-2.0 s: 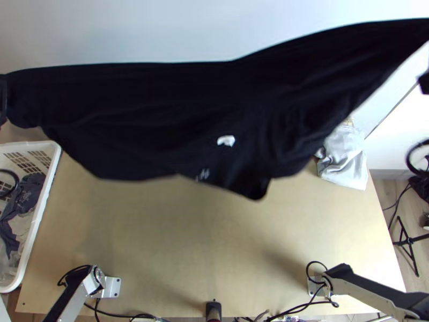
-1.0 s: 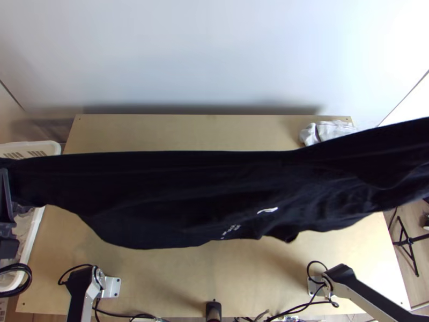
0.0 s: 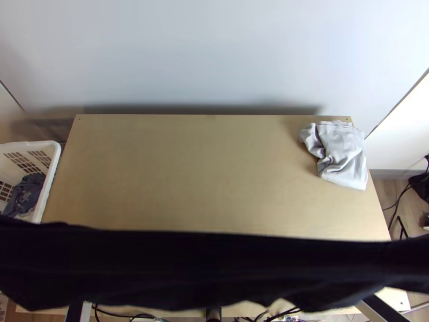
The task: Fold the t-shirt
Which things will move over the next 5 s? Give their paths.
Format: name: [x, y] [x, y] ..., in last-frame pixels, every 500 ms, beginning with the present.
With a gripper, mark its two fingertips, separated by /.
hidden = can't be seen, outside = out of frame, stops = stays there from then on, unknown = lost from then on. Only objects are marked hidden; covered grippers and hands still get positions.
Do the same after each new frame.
black t-shirt: [214, 270] [231, 240] [198, 216] [194, 199] [193, 188] stops
robot's left gripper: outside [23, 204]/[23, 204] [75, 174]/[75, 174] [106, 148]/[106, 148] [112, 130]/[112, 130] [112, 127]/[120, 125] [96, 131]/[114, 125] [109, 143]/[125, 139] [116, 137]/[131, 131] [125, 136]/[140, 130] [119, 144]/[133, 140]
robot's right gripper: outside outside [305, 114]/[305, 114] [287, 95]/[287, 95] [278, 92]/[278, 92] [272, 89]/[272, 89] [272, 90]/[273, 90] [270, 96]/[270, 96] [265, 98]/[265, 98] stops

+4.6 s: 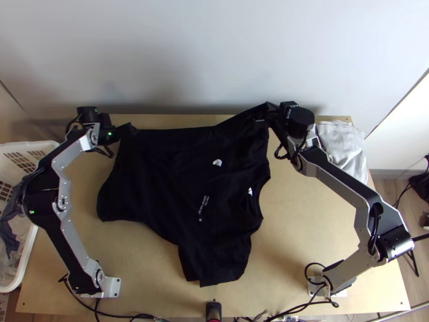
black t-shirt: [192, 186] [192, 186] [192, 186] [191, 185] [189, 188] [188, 195] [187, 200] stops
robot's left gripper: [123, 137]/[138, 131] [122, 144]/[131, 142] [130, 139]/[130, 139] [110, 120]/[110, 120] [103, 119]/[103, 119] [111, 145]/[111, 145] [103, 160]/[103, 160] [100, 179]/[115, 175] [88, 196]/[104, 192] [90, 212]/[105, 208] [92, 211]/[107, 205]
robot's right gripper: [266, 100]/[266, 100] [266, 98]/[266, 98] [268, 97]/[268, 97] [266, 98]/[266, 98] [258, 124]/[258, 124] [261, 149]/[261, 149] [254, 184]/[254, 184] [242, 200]/[260, 193] [247, 216]/[267, 210] [247, 240]/[266, 234] [242, 259]/[260, 252]

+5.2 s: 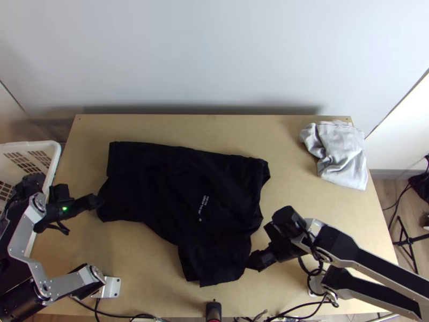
black t-shirt: [188, 201] [188, 201] [188, 201] [188, 201] [188, 201] [188, 201] [187, 197] [186, 187] [188, 181] [190, 174] [191, 174]
robot's left gripper: [90, 207]/[105, 200] [97, 200]/[112, 193] [101, 203]/[116, 196] [103, 203]/[118, 196] [101, 203]/[116, 196] [108, 205]/[108, 205] [102, 196]/[102, 196] [110, 176]/[110, 176] [107, 160]/[107, 160] [113, 155]/[113, 155] [115, 150]/[121, 144]
robot's right gripper: [241, 266]/[257, 257] [227, 268]/[244, 261] [220, 272]/[237, 265] [219, 272]/[237, 264] [219, 271]/[237, 264] [228, 265]/[231, 264] [228, 251]/[228, 251] [228, 203]/[228, 203] [249, 172]/[250, 172] [251, 160]/[251, 160] [250, 158]/[251, 158]

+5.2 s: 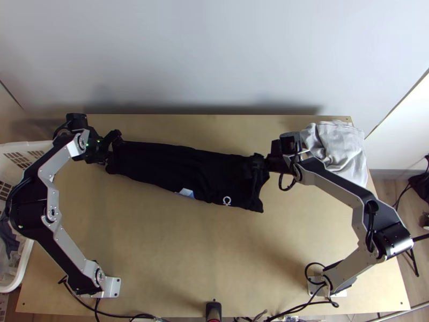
black t-shirt: [192, 174] [191, 174] [191, 174] [191, 174] [191, 174] [192, 174] [189, 177] [191, 178] [200, 178] [209, 180] [216, 181]
robot's left gripper: [112, 154]/[125, 143] [89, 157]/[103, 144] [91, 164]/[103, 151] [106, 169]/[115, 156] [112, 164]/[121, 152] [120, 160]/[121, 159] [111, 169]/[112, 168] [121, 163]/[122, 162] [147, 164]/[148, 163] [175, 165]/[177, 164] [208, 170]/[209, 169]
robot's right gripper: [246, 159]/[256, 161] [242, 167]/[260, 170] [246, 165]/[266, 167] [252, 159]/[272, 163] [255, 156]/[276, 161] [257, 154]/[277, 159] [258, 155]/[278, 160] [263, 161]/[283, 166] [269, 162]/[288, 168] [274, 166]/[293, 172] [280, 173]/[298, 180]

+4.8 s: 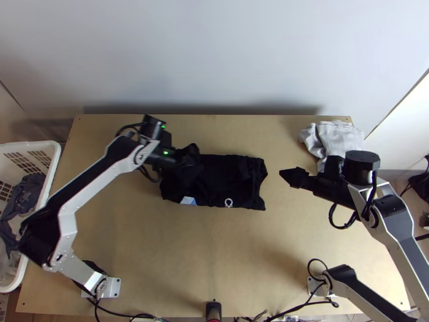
black t-shirt: [213, 180] [221, 181] [228, 181] [235, 182] [237, 183] stops
robot's left gripper: [194, 167]/[195, 166] [226, 169]/[228, 169] [255, 171]/[256, 170] [264, 187]/[272, 184] [259, 184]/[278, 178] [255, 161]/[274, 153] [216, 140]/[236, 135] [168, 139]/[186, 137] [142, 158]/[142, 158] [127, 166]/[127, 166] [118, 171]/[118, 171]
robot's right gripper: [278, 171]/[296, 177] [285, 178]/[303, 185] [294, 181]/[311, 189] [299, 177]/[316, 185] [298, 178]/[315, 186] [298, 177]/[314, 185] [282, 176]/[297, 182] [252, 173]/[268, 175] [239, 172]/[240, 172] [213, 178]/[213, 178] [218, 179]/[218, 179]

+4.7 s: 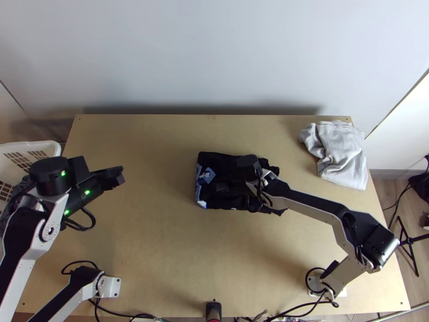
black t-shirt: [239, 183] [239, 183] [239, 183] [239, 183] [239, 183] [239, 183] [239, 183] [239, 182] [237, 174] [253, 157] [287, 122]
robot's left gripper: [122, 169]/[122, 169] [115, 173]/[115, 173] [110, 175]/[110, 175] [106, 173]/[106, 173] [105, 183]/[105, 183] [102, 185]/[102, 185] [97, 182]/[97, 182] [93, 178]/[93, 178] [84, 175]/[84, 175] [79, 176]/[79, 176] [82, 180]/[82, 180]
robot's right gripper: [212, 180]/[212, 180] [227, 177]/[227, 177] [259, 181]/[259, 181] [267, 179]/[267, 179] [246, 203]/[251, 197] [245, 233]/[253, 208] [244, 217]/[248, 193] [239, 203]/[244, 181] [241, 181]/[242, 179] [258, 148]/[259, 146] [292, 112]/[294, 110]

